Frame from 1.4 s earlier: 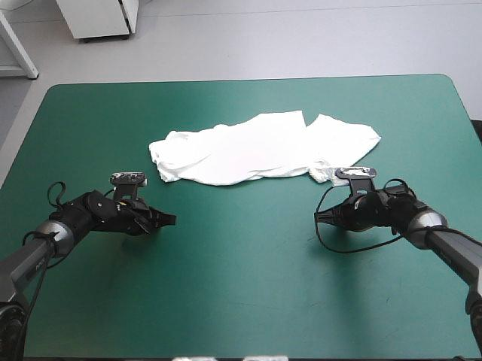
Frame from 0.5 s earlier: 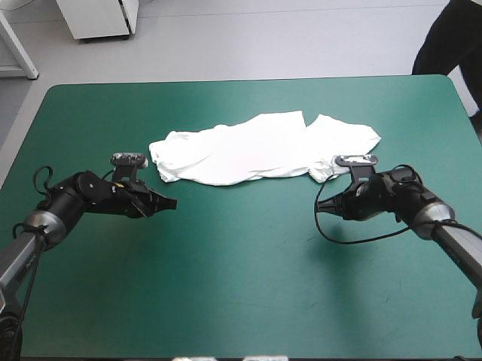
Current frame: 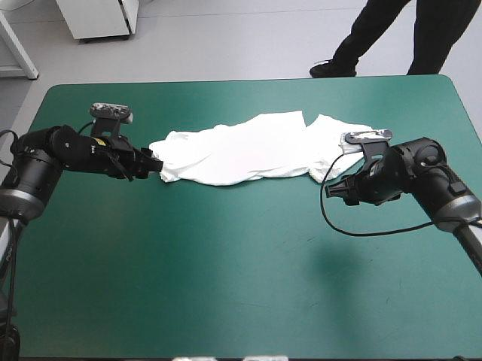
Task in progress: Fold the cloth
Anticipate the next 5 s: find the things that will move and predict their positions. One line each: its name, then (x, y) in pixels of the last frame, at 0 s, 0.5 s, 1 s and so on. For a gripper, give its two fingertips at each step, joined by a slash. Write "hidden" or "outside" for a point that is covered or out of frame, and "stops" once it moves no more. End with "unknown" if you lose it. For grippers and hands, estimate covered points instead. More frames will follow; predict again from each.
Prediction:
white T-shirt cloth: (265, 149) (265, 149) (266, 149) (266, 149) (266, 149) (265, 149) (264, 149) (256, 137) (245, 129) (242, 148) (246, 178)
left gripper: (153, 160)/(139, 178) (156, 157)/(147, 169) (159, 154)/(154, 161) (162, 152)/(160, 154) (162, 152)/(160, 154) (162, 152)/(160, 154) (159, 144)/(157, 146) (141, 109)/(139, 112) (105, 72)/(103, 77) (91, 79)/(90, 84) (114, 117)/(112, 121)
right gripper: (349, 202)/(368, 203) (360, 191)/(381, 193) (371, 180)/(394, 182) (378, 162)/(402, 165) (368, 139)/(391, 144) (363, 143)/(376, 146) (368, 137)/(371, 138) (378, 104)/(381, 107) (401, 60)/(403, 65) (411, 63)/(413, 69) (391, 110)/(393, 115)

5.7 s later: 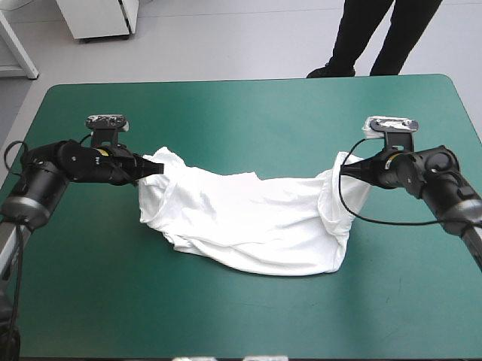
white T-shirt cloth: (250, 218) (250, 216) (250, 215) (251, 215) (251, 215) (251, 215) (251, 215) (251, 215) (251, 215) (251, 216) (248, 201)
left gripper: (143, 168)/(142, 171) (159, 168)/(155, 172) (165, 164)/(151, 172) (159, 164)/(139, 169) (158, 176)/(135, 176) (162, 180)/(146, 180) (160, 178)/(157, 180) (160, 178)/(157, 180) (160, 178)/(157, 180) (162, 182)/(159, 183) (145, 144)/(143, 146)
right gripper: (364, 173)/(367, 176) (351, 165)/(357, 167) (345, 166)/(364, 169) (359, 171)/(383, 174) (377, 176)/(402, 179) (374, 183)/(398, 185) (362, 194)/(387, 196) (340, 227)/(363, 230) (332, 240)/(354, 242) (336, 239)/(344, 241) (352, 204)/(354, 206)

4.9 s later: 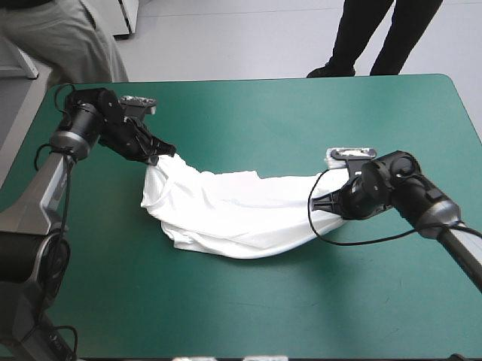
white T-shirt cloth: (248, 211) (248, 162) (241, 114) (248, 198) (270, 220) (276, 214) stops
left gripper: (154, 159)/(151, 162) (110, 83)/(109, 87) (48, 4)/(46, 10) (90, 117)/(90, 123) (145, 161)/(143, 164) (163, 171)/(161, 173) (167, 163)/(153, 169) (156, 165)/(139, 175) (160, 171)/(139, 179) (175, 189)/(151, 190) (180, 200)/(161, 199)
right gripper: (343, 217)/(346, 218) (384, 155)/(386, 160) (446, 60)/(444, 68) (407, 159)/(406, 165) (370, 184)/(372, 188) (353, 170)/(356, 172) (346, 165)/(365, 167) (365, 169)/(390, 173) (372, 171)/(397, 174) (376, 171)/(400, 175) (376, 177)/(401, 180)

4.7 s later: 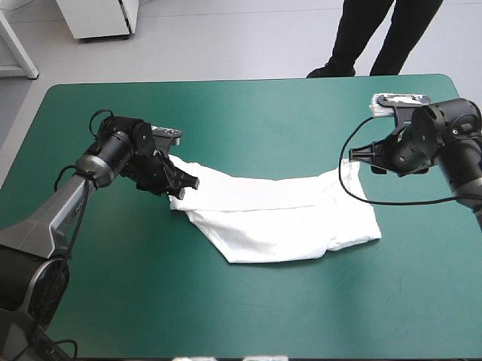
white T-shirt cloth: (277, 213) (277, 213) (277, 213) (277, 213) (276, 213) (264, 206) (248, 176) (253, 142) (255, 204) (273, 215) (276, 209)
left gripper: (182, 197)/(157, 195) (180, 202)/(164, 201) (178, 207)/(171, 208) (177, 209)/(174, 211) (177, 209)/(174, 211) (162, 176)/(160, 179) (124, 102)/(124, 107) (81, 48)/(82, 55) (99, 100)/(100, 106) (164, 158)/(163, 163) (185, 160)/(183, 163)
right gripper: (377, 171)/(401, 175) (376, 180)/(401, 183) (376, 188)/(400, 191) (370, 212)/(393, 215) (365, 234)/(380, 236) (383, 208)/(387, 210) (420, 143)/(421, 148) (455, 88)/(454, 96) (454, 120)/(452, 127) (412, 166)/(413, 171) (377, 165)/(379, 168)

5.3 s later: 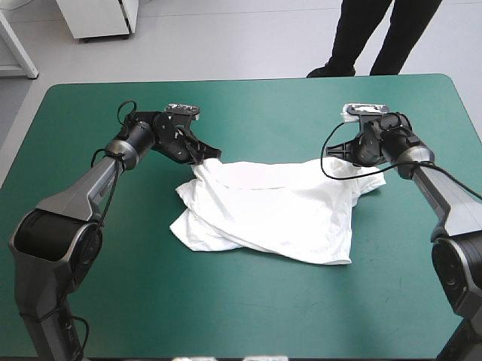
left gripper: (198, 161)/(195, 163) (200, 160)/(179, 160) (183, 149)/(161, 153) (154, 151)/(143, 176) (168, 183)/(152, 195) (184, 229)/(162, 227) (180, 230)/(170, 230) (177, 231)/(174, 232) (177, 231)/(174, 233) (177, 232)/(174, 234) (156, 211)/(154, 213)
right gripper: (356, 165)/(359, 166) (343, 161)/(367, 164) (367, 154)/(391, 157) (383, 131)/(390, 159) (379, 132)/(386, 160) (375, 153)/(395, 164) (360, 194)/(384, 200) (346, 234)/(371, 236) (339, 255)/(358, 258) (342, 254)/(350, 255) (373, 200)/(375, 203)

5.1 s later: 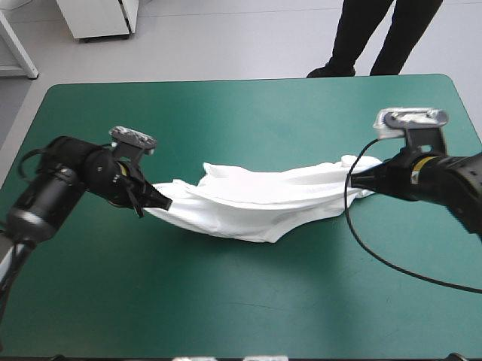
white T-shirt cloth: (268, 200) (244, 179) (234, 188) (260, 206) (279, 218) (284, 221) stops
left gripper: (148, 202)/(145, 205) (61, 59)/(60, 65) outside (121, 53)/(120, 60) (154, 109)/(151, 113) (179, 145)/(176, 147) (184, 144)/(166, 144) (173, 126)/(147, 127) (172, 146)/(146, 146) (179, 169)/(156, 166) (179, 171)/(172, 171)
right gripper: (385, 178)/(387, 183) (456, 74)/(455, 82) outside (440, 59)/(441, 66) (394, 103)/(396, 107) (365, 137)/(368, 139) (362, 146)/(381, 149) (375, 145)/(400, 150) (392, 148)/(417, 153) (392, 152)/(417, 156) (392, 153)/(417, 157)

